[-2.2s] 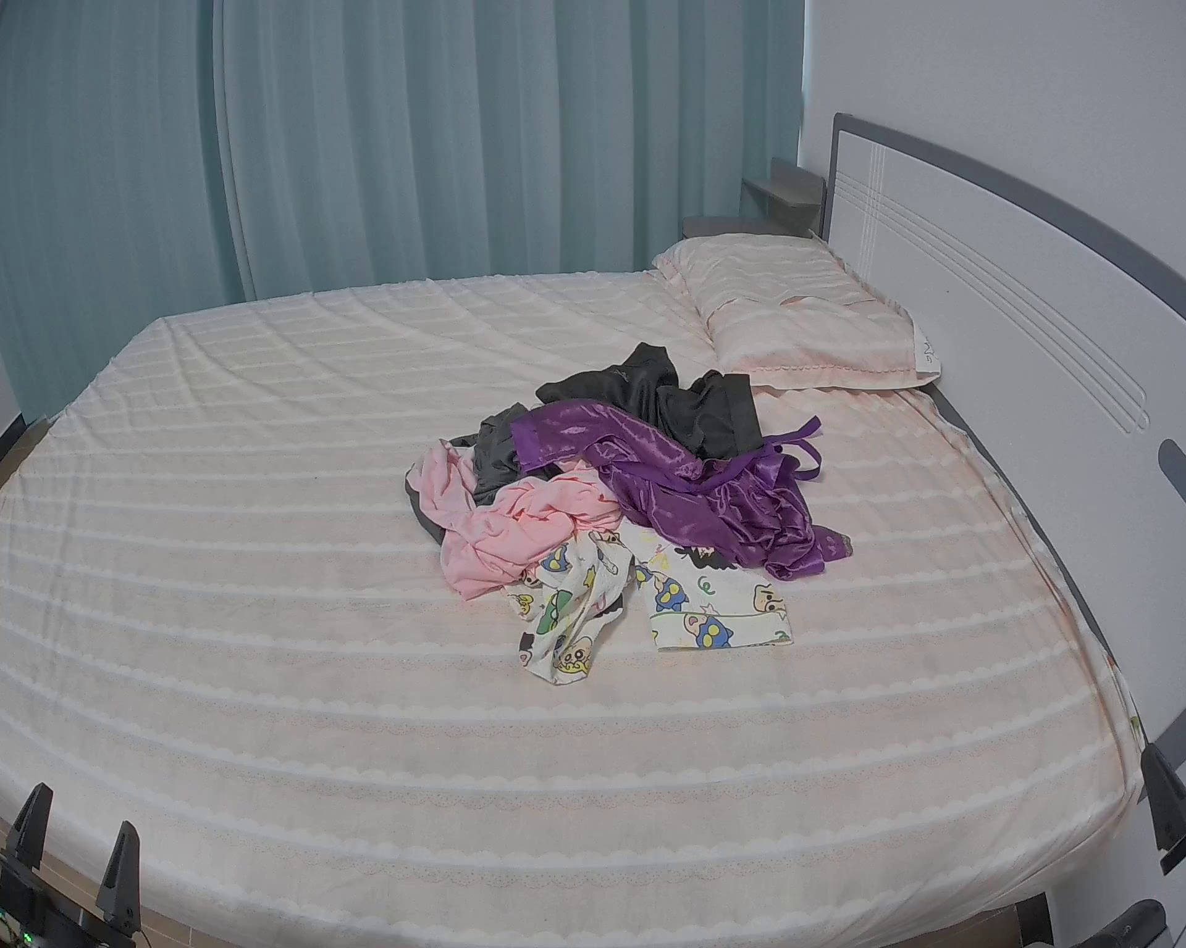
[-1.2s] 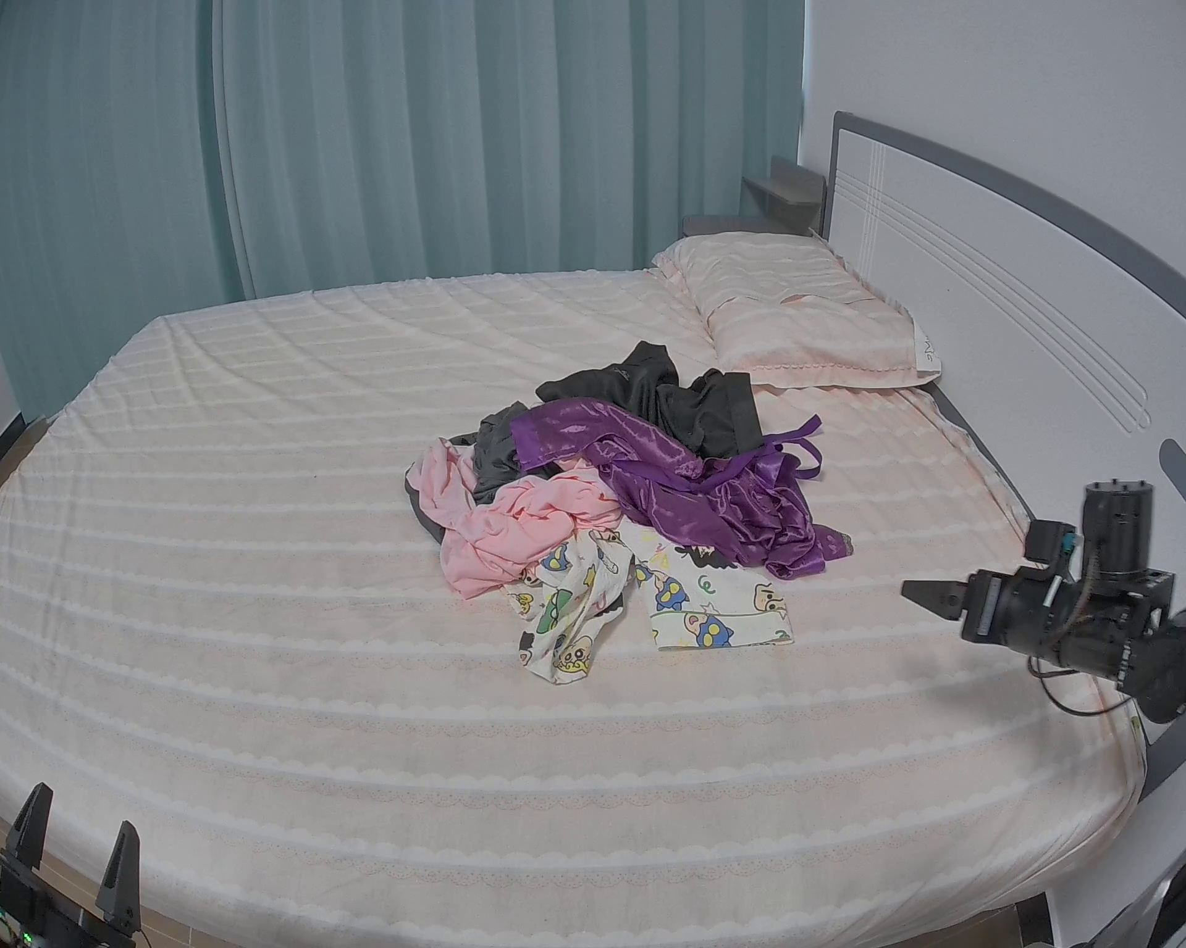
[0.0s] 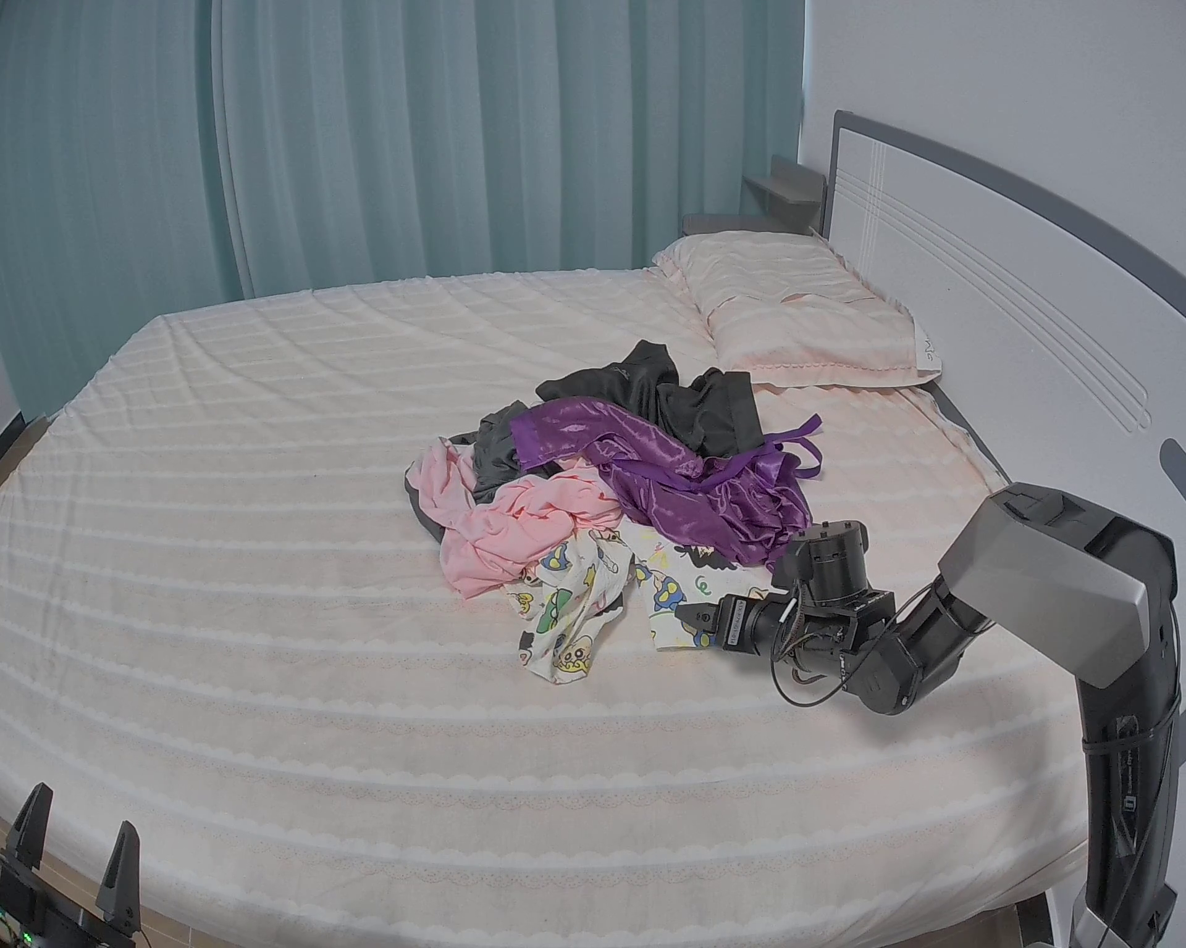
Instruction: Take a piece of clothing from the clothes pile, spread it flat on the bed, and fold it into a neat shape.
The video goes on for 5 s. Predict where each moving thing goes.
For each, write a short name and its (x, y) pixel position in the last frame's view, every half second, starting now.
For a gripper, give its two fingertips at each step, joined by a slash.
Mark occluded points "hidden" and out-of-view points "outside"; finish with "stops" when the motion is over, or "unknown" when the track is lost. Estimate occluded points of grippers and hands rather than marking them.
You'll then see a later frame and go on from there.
white cartoon-print pajama shirt: (634, 583) (634, 583) (650, 603) (667, 623) (687, 637) (720, 626) (751, 597) (782, 569) (797, 551) (790, 550) (782, 548)
robot's left gripper: (47, 787)/(128, 824) (47, 787)/(128, 824) (47, 787)/(128, 824) (48, 787)/(129, 825) (48, 782)/(135, 830) (62, 706)/(140, 784) (248, 680)/(336, 760) (419, 648)/(519, 700) (530, 634)/(630, 662) (579, 660)/(679, 685) (589, 655)/(687, 675)
robot's right gripper: (681, 609)/(751, 621) (698, 616)/(704, 617) (748, 661)/(753, 662) (812, 733)/(817, 734) (876, 740)/(879, 741) (958, 662)/(958, 664) (979, 569)/(979, 571) (978, 437)/(978, 441) (947, 322)/(946, 328) (920, 327)/(920, 332) (923, 308)/(923, 314)

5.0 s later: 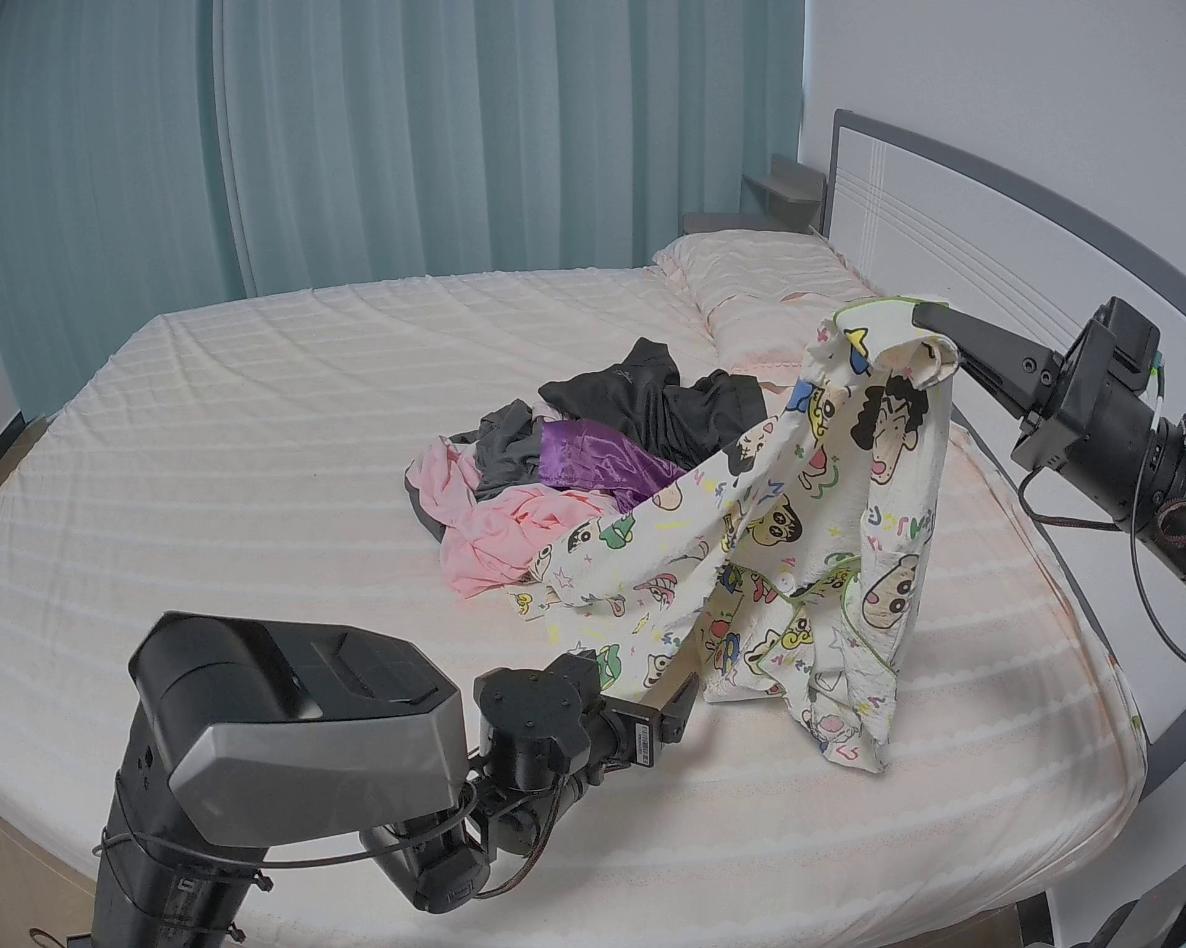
white cartoon-print pajama shirt: (782, 548) (793, 552) (756, 626) (700, 533) (652, 663) (642, 662) (633, 657) (627, 637) (640, 636) (656, 639) (673, 648)
robot's left gripper: (589, 655)/(687, 675) (596, 674)/(615, 676) (507, 541)/(513, 541) (353, 391)/(359, 388) (417, 573)/(424, 571) (434, 654)/(441, 653) (437, 673)/(444, 673) (431, 669)/(438, 669) (425, 657)/(432, 656) (421, 650)/(428, 649) (417, 643)/(424, 642)
robot's right gripper: (923, 308)/(923, 314) (949, 318)/(947, 324) (907, 470)/(909, 473) (912, 343)/(916, 347) (797, 551)/(802, 554) (811, 609)/(815, 611) (817, 607)/(820, 609) (816, 607)/(819, 610) (819, 597)/(823, 600) (822, 588)/(826, 591) (825, 576)/(829, 579)

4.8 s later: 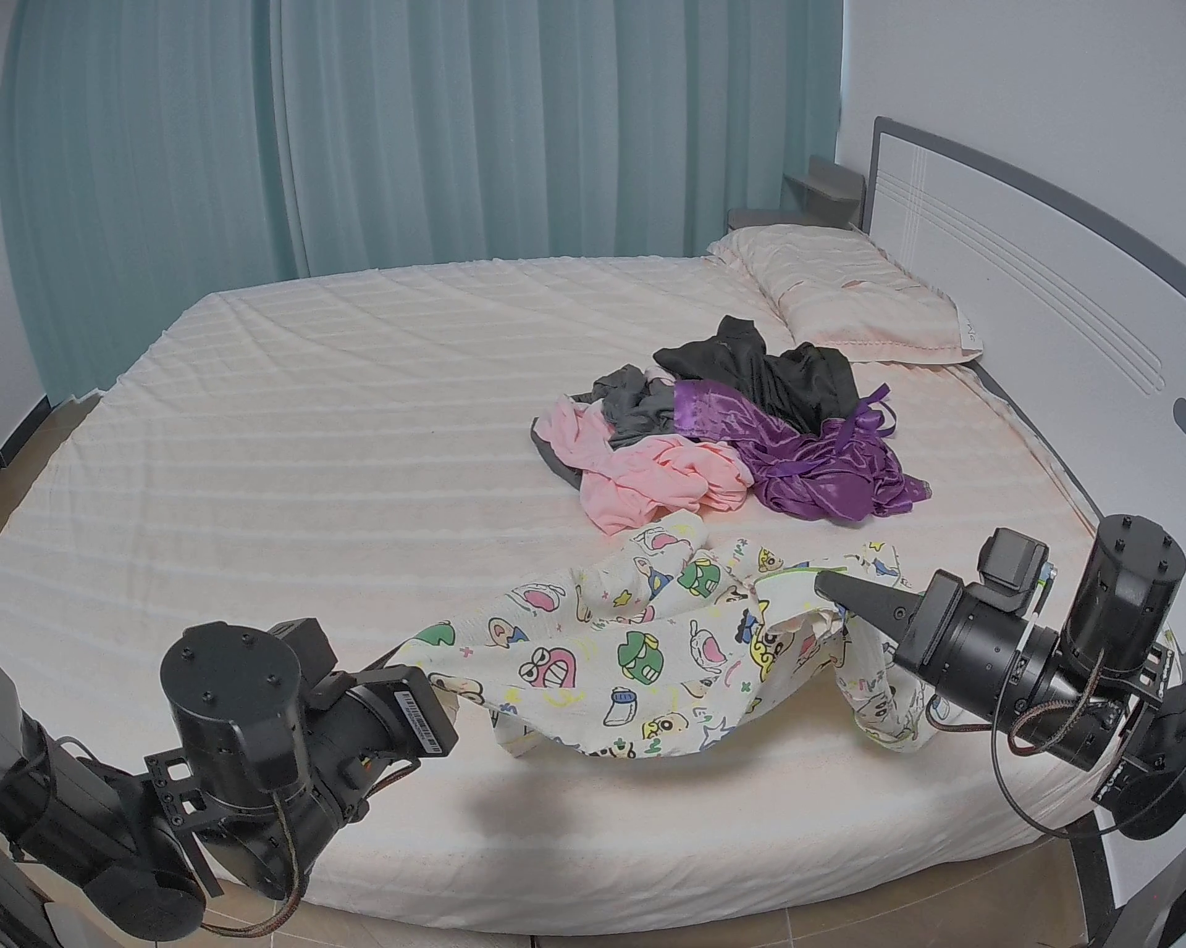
white cartoon-print pajama shirt: (667, 642) (682, 655) (700, 672) (710, 681) (717, 692) (722, 678) (715, 662) (692, 590) (670, 530) (668, 577) (665, 624)
robot's left gripper: (418, 645)/(425, 644) (416, 641)/(423, 640) (416, 640)/(423, 639) (414, 635)/(420, 634) (410, 634)/(417, 633) (399, 619)/(406, 617) (365, 584)/(372, 583) (276, 465)/(283, 462) (319, 367)/(326, 363) (371, 408)/(377, 405) (398, 457)/(404, 455)
robot's right gripper: (825, 578)/(828, 581) (826, 570)/(829, 574) (826, 570)/(830, 573) (829, 564)/(832, 567) (831, 566)/(834, 569) (867, 546)/(870, 549) (1006, 512)/(1004, 515) (1184, 248)/(1179, 254) (940, 213)/(942, 219) (891, 283)/(894, 287) (875, 346)/(878, 350)

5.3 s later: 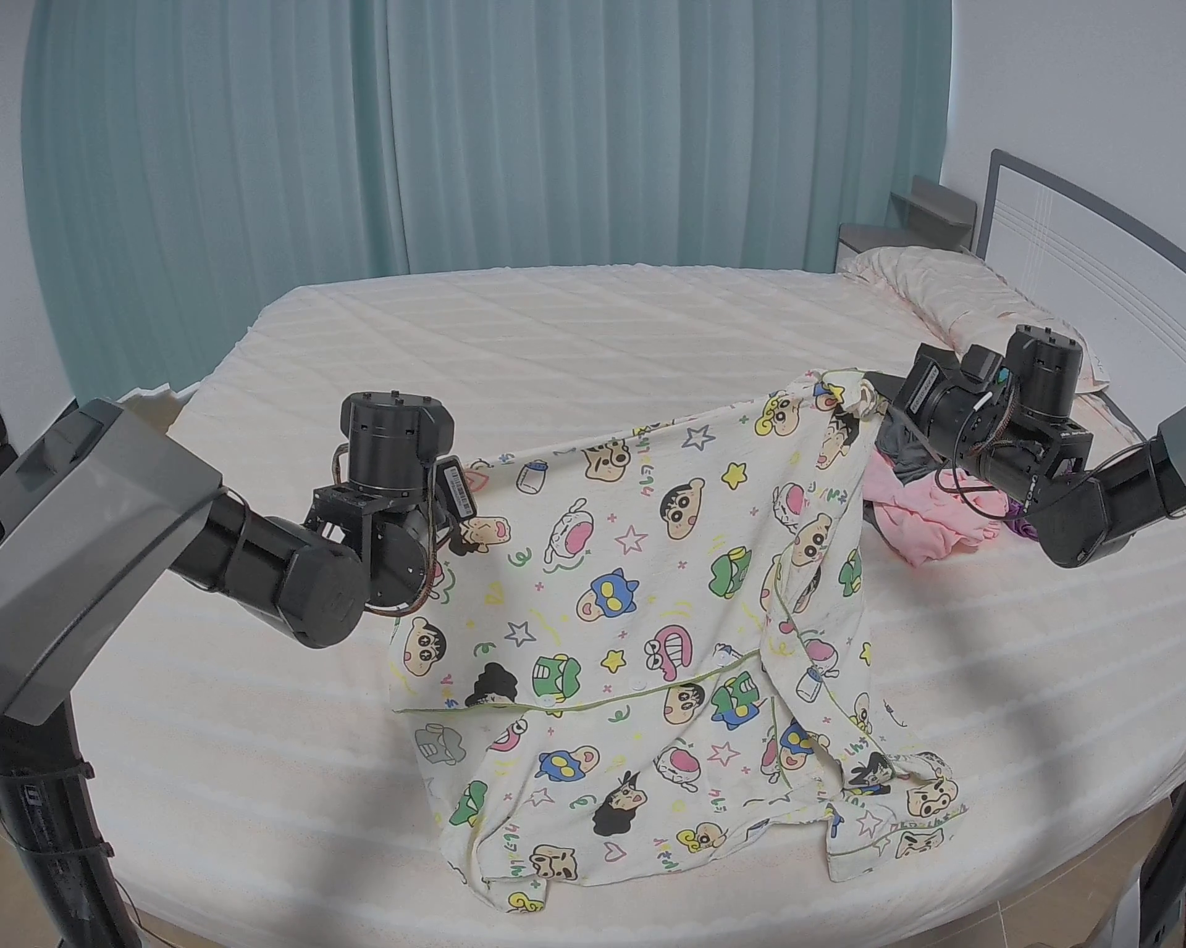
white cartoon-print pajama shirt: (663, 652) (657, 683) (662, 702) (660, 714) (658, 718) (658, 718) (658, 718) (658, 718) (668, 717) (682, 715) (689, 711)
robot's left gripper: (411, 485)/(416, 483) (424, 506)/(430, 504) (418, 524)/(458, 507) (345, 526)/(418, 487) (319, 535)/(390, 493) (317, 659)/(394, 612) (324, 696)/(401, 644) (321, 703)/(397, 651) stops
robot's right gripper: (872, 381)/(875, 385) (856, 420)/(859, 423) (834, 441)/(857, 463) (837, 438)/(885, 483) (830, 509)/(880, 551) (785, 651)/(856, 648) (776, 753)/(855, 702) (816, 751)/(833, 737) (863, 698)/(867, 696) (968, 660)/(972, 659) (1001, 664)/(1009, 665)

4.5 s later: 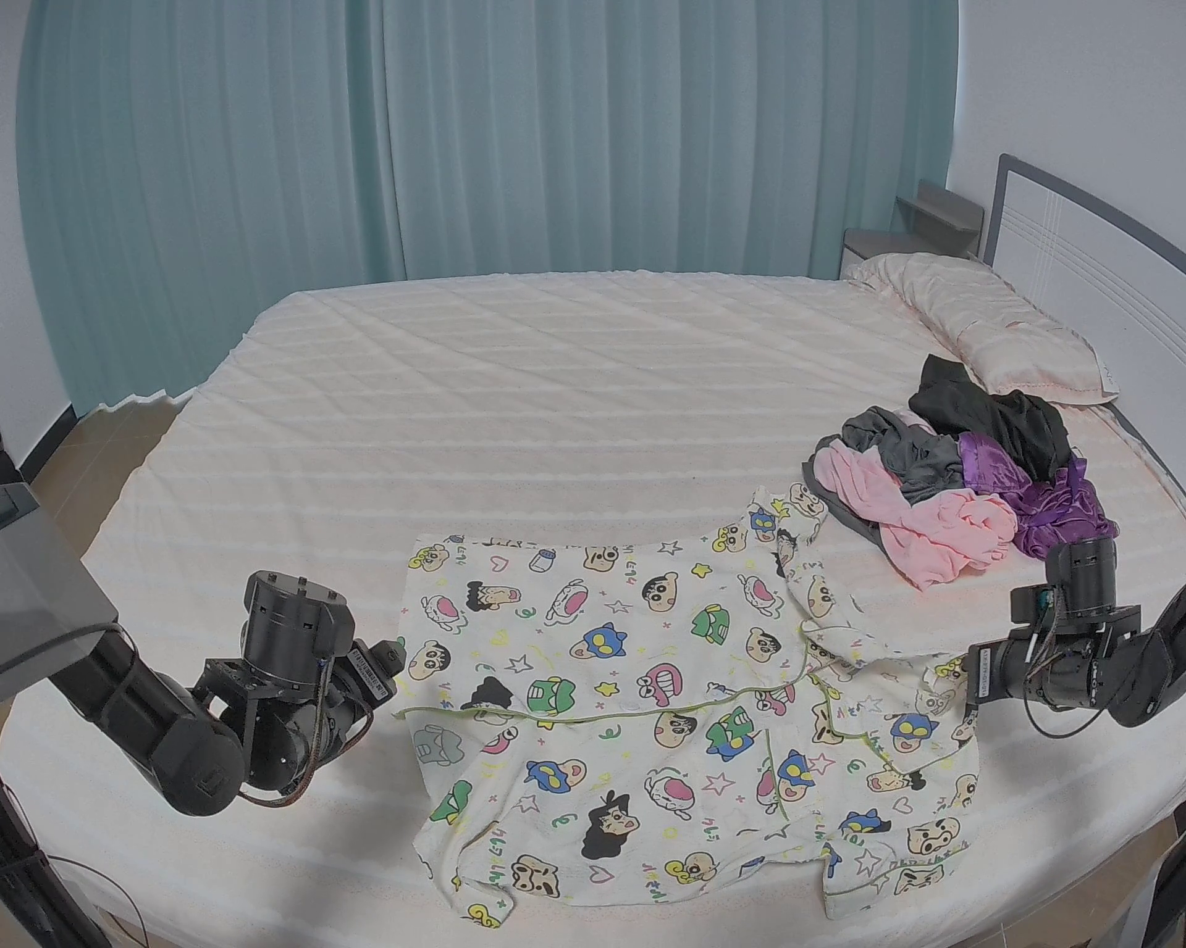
white cartoon-print pajama shirt: (682, 715) (689, 711) (693, 709) (693, 709) (693, 709) (693, 709) (693, 709) (693, 689) (690, 642) (688, 625) (688, 624)
robot's left gripper: (320, 703)/(396, 652) (320, 704)/(396, 653) (319, 708)/(395, 657) (350, 777)/(431, 733) (387, 831)/(467, 787) (392, 839)/(472, 795) (399, 849)/(481, 806) (401, 845)/(483, 802) (402, 845)/(484, 802) (408, 835)/(489, 789) (415, 779)/(489, 724)
robot's right gripper: (968, 660)/(972, 659) (1001, 664)/(1009, 665) (980, 643)/(1036, 668) (977, 639)/(1028, 678) (960, 662)/(1006, 708) (945, 677)/(995, 719) (943, 677)/(994, 718) (946, 674)/(997, 715) (942, 680)/(993, 720) (929, 703)/(983, 738) (924, 707)/(979, 742)

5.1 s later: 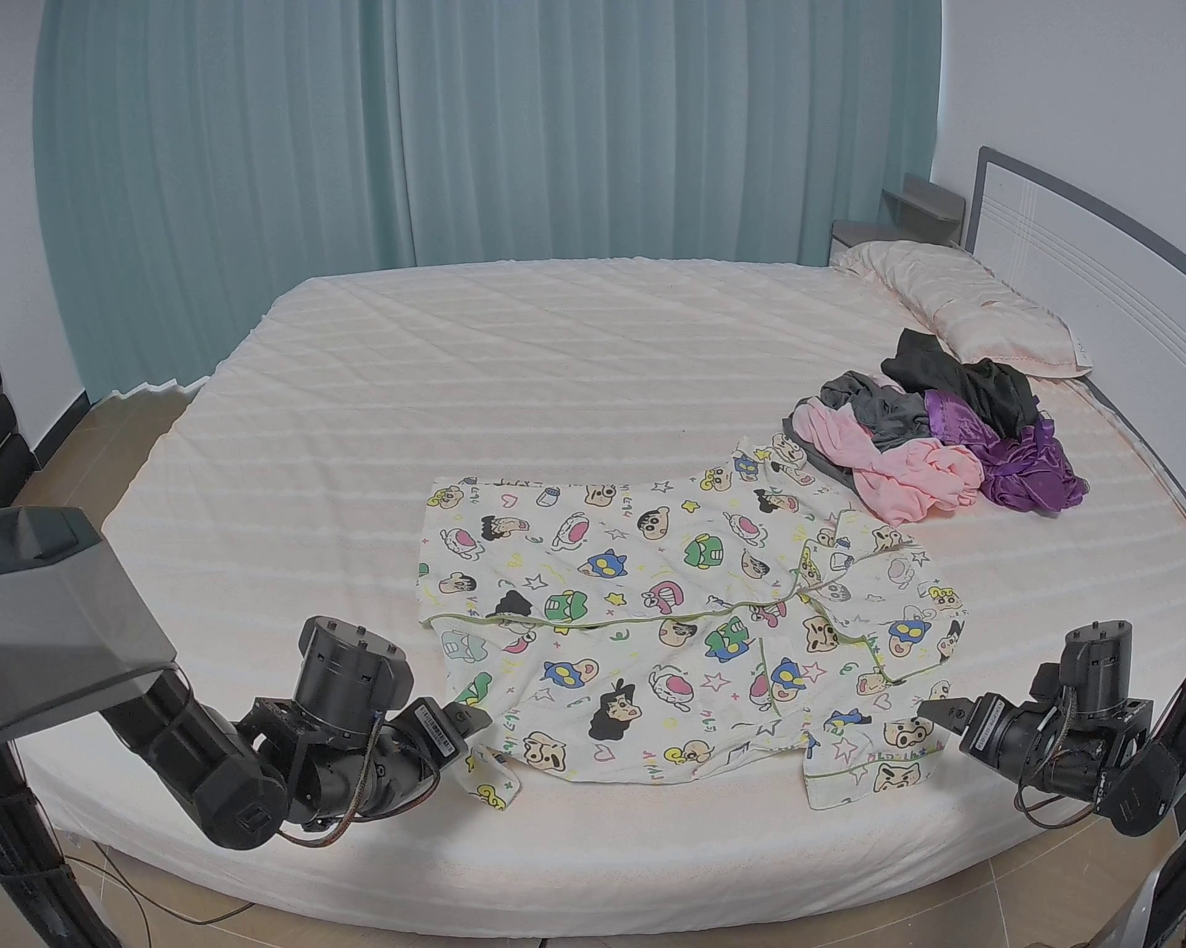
robot's left gripper: (418, 772)/(483, 721) (416, 717)/(420, 714) (351, 650)/(355, 647) (311, 650)/(344, 632) (291, 685)/(362, 637) (312, 732)/(381, 679) (312, 735)/(382, 681) (323, 752)/(397, 703) (357, 791)/(438, 751) (406, 787)/(482, 751) (423, 781)/(501, 756)
robot's right gripper: (923, 707)/(978, 742) (922, 711)/(977, 746) (922, 715)/(977, 750) (922, 718)/(977, 752) (909, 747)/(969, 769) (885, 739)/(946, 747) (897, 749)/(912, 750) (930, 771)/(934, 771) (957, 779)/(961, 779) stops

